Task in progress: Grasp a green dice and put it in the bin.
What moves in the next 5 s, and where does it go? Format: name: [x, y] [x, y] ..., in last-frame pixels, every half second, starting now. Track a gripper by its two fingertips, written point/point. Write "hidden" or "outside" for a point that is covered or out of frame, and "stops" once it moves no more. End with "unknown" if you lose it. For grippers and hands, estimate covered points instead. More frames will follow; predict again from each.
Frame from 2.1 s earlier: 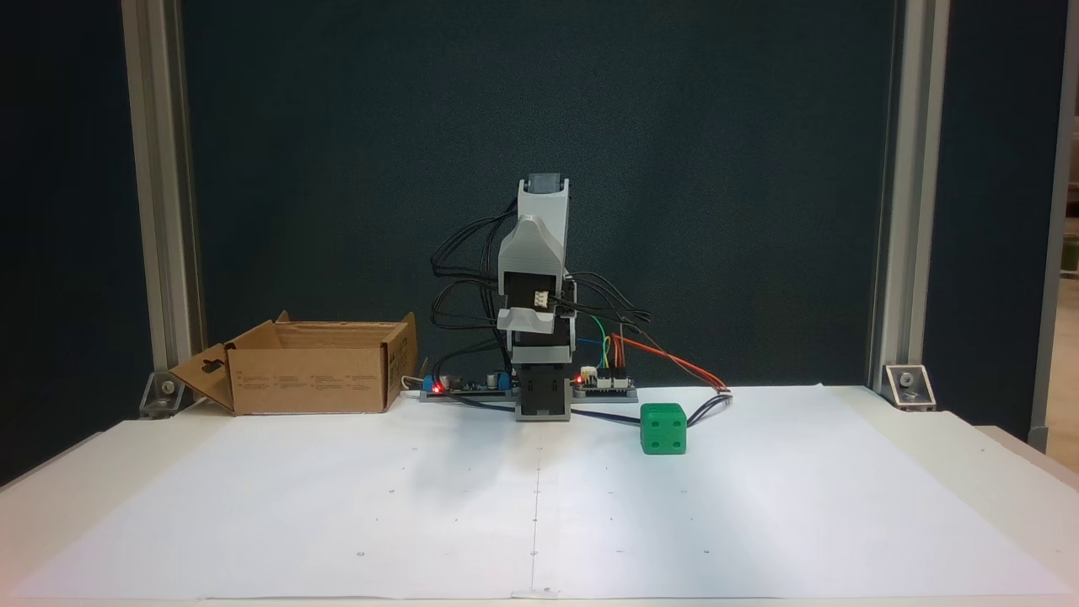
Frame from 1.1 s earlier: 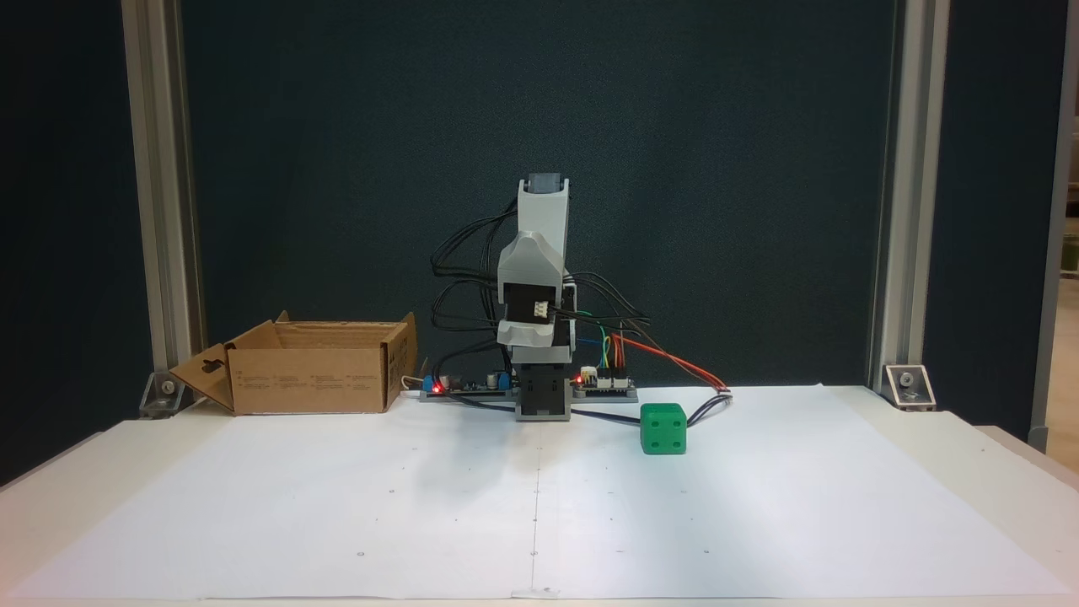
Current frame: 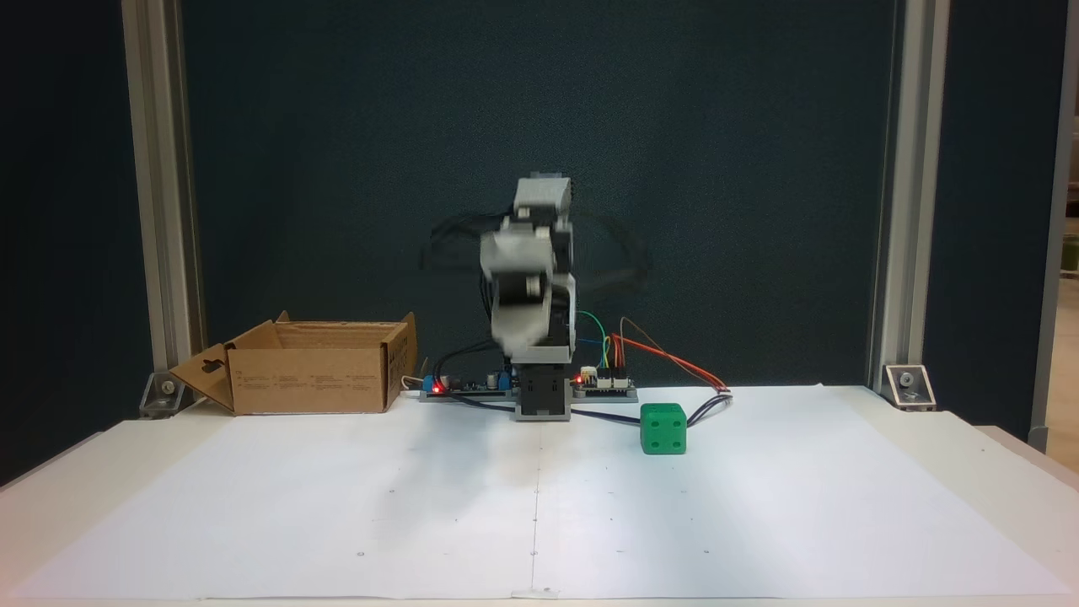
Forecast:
gray robot gripper: [511, 250]/[514, 346] [559, 277]/[558, 329] [608, 304]/[603, 312] [644, 327]/[636, 316] [658, 349]/[647, 337] [665, 363]/[653, 349] [669, 369]/[657, 354] [666, 375]/[656, 360] [665, 388]/[654, 374] [667, 400]/[655, 387] [667, 414]/[656, 399]

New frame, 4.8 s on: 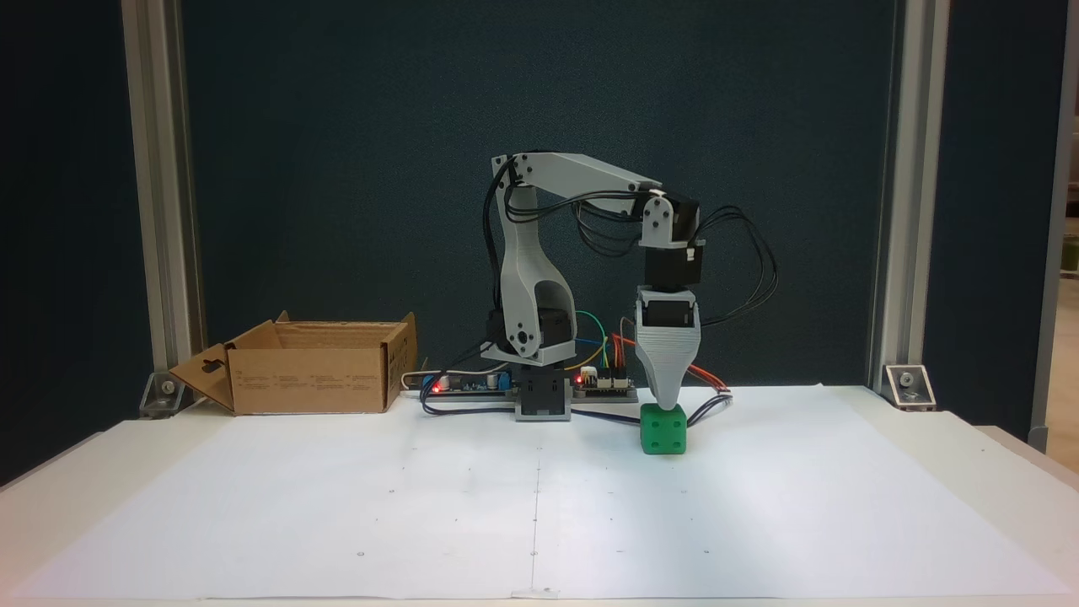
green dice: [663, 428] [663, 428] [663, 428] [663, 428] [661, 410] [657, 365] [652, 320] [572, 303] [442, 304] [337, 305] hidden
gray robot gripper: [668, 408]/[656, 395] [666, 422]/[655, 407] [665, 436]/[654, 419] [663, 448]/[656, 430] [659, 437]/[657, 420] [648, 392]/[655, 379] [638, 347]/[653, 337] [553, 326]/[580, 320] [419, 321]/[458, 320] [307, 326]/[362, 328] [243, 320]/[317, 342]

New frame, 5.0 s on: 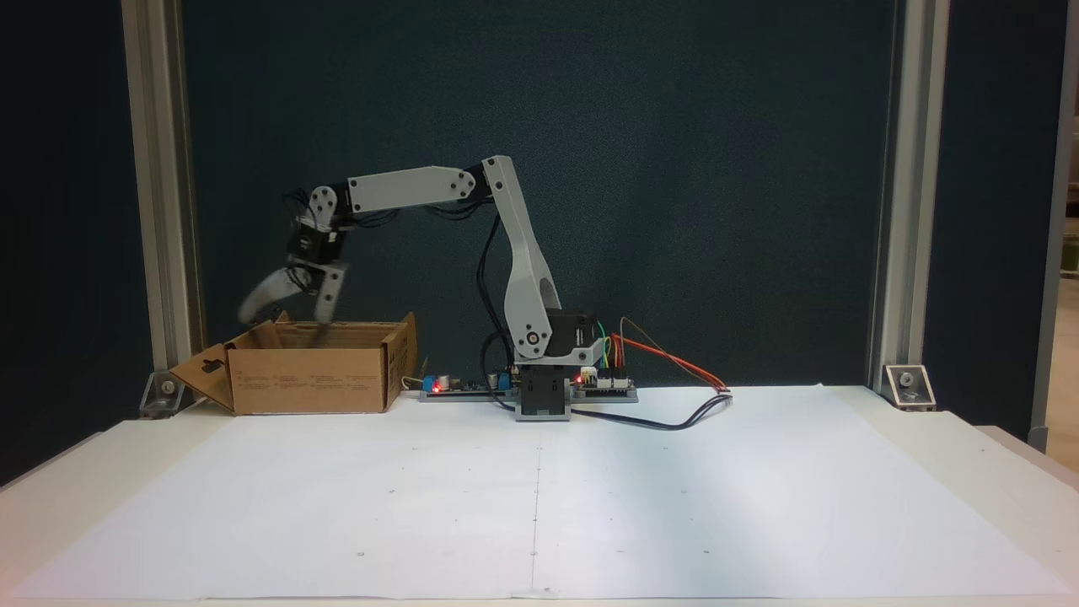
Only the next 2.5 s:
gray robot gripper: [243, 320]/[317, 342] [250, 192]/[314, 273] [550, 325]/[546, 391] [542, 294]/[539, 371] [535, 263]/[532, 350] [529, 238]/[526, 334]

